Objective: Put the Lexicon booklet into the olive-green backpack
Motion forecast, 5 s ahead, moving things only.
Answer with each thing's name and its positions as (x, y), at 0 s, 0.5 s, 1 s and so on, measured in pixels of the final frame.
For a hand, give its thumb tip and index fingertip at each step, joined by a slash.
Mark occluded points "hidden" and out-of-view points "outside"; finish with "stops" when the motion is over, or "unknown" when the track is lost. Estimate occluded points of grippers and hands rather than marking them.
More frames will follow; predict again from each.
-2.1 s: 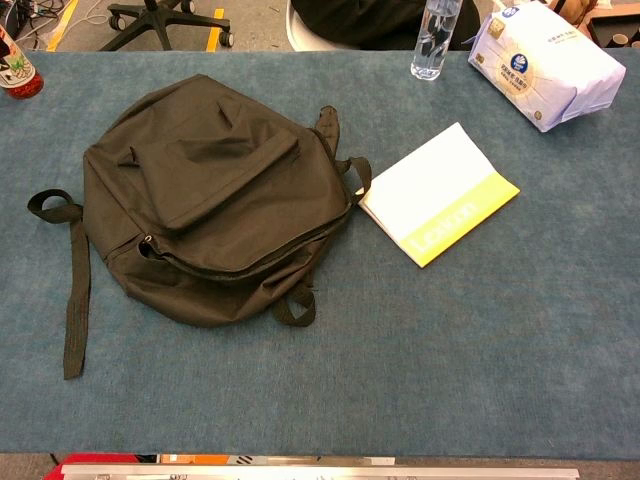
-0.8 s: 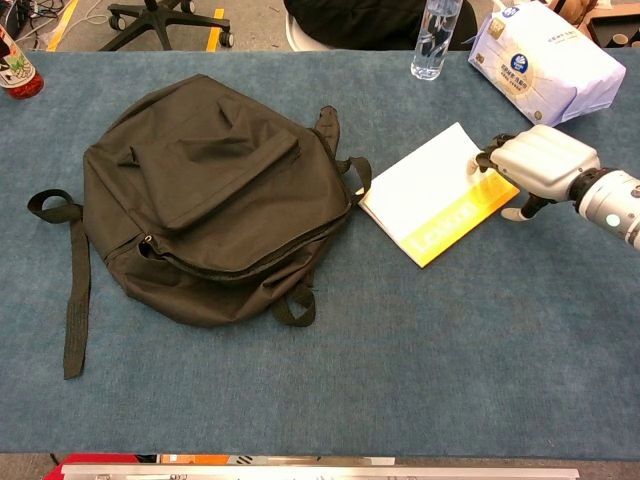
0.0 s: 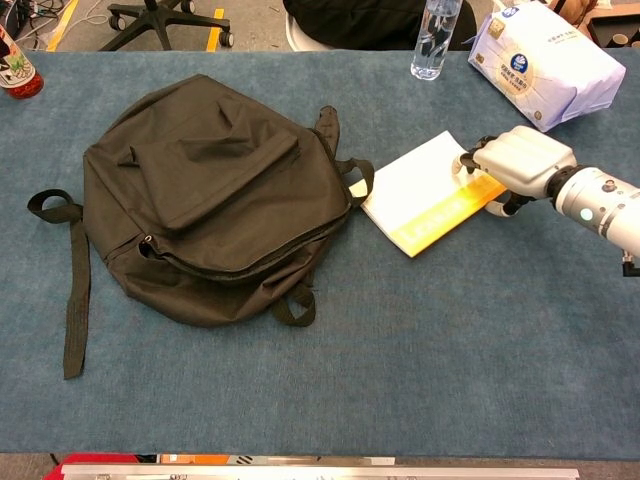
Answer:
white and yellow Lexicon booklet: (428, 193) (408, 175) (400, 167) (431, 138) (487, 84) (542, 42) (553, 45) (563, 48) (570, 47) (553, 71) (517, 119)
left robot hand: outside outside outside outside (14, 203)/(42, 142) (86, 263)/(150, 207) (151, 284)/(214, 233) (189, 272)/(236, 230) (209, 231)/(227, 212) (209, 197)/(215, 174) (202, 160)/(200, 121)
right robot hand: (485, 205)/(455, 172) (461, 178)/(440, 163) (455, 165)/(446, 155) (473, 142)/(467, 128) (544, 71)/(542, 46) (631, 24)/(632, 0) (638, 32)/(638, 0) (638, 38)/(638, 0) (638, 40)/(638, 0) (634, 64)/(631, 27) (608, 105)/(600, 74)

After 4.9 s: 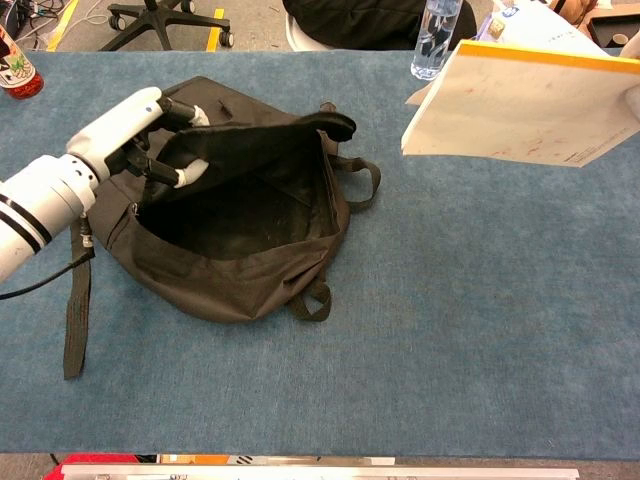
white and yellow Lexicon booklet: (530, 105) (456, 161) (347, 169) (276, 175) (235, 183) (238, 204) (233, 208) (219, 202) (212, 203) (225, 206) (234, 206)
olive-green backpack: (218, 198) (217, 190) (216, 183) (214, 177) (212, 173) (210, 173) (208, 172) stops
left robot hand: (206, 164)/(207, 127) (185, 143)/(176, 98) (171, 131)/(156, 88) (159, 125)/(138, 86) (149, 124)/(123, 86) (145, 127)/(118, 89) (140, 128)/(113, 90) (136, 129)/(109, 90) (133, 129)/(106, 90) stops
right robot hand: (627, 95)/(620, 62) (523, 137)/(511, 112) (406, 140)/(389, 123) (336, 145)/(316, 132) (286, 157)/(268, 146) (285, 189)/(270, 181) (278, 198)/(263, 192) (265, 195)/(246, 187) (259, 203)/(236, 188) (280, 212)/(237, 171) (295, 222)/(242, 162)

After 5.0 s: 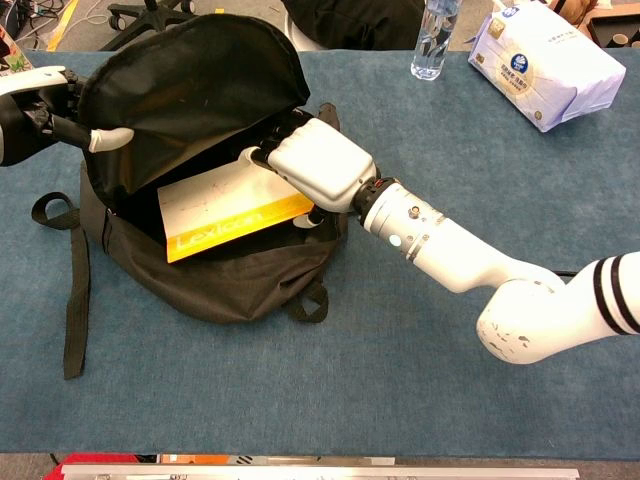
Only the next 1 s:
olive-green backpack: (205, 170) (204, 171) (215, 196)
left robot hand: (132, 134)/(105, 93) (127, 138)/(102, 97) (137, 176)/(139, 135)
right robot hand: (295, 222)/(242, 162) (334, 225)/(276, 161) (443, 144)/(404, 72)

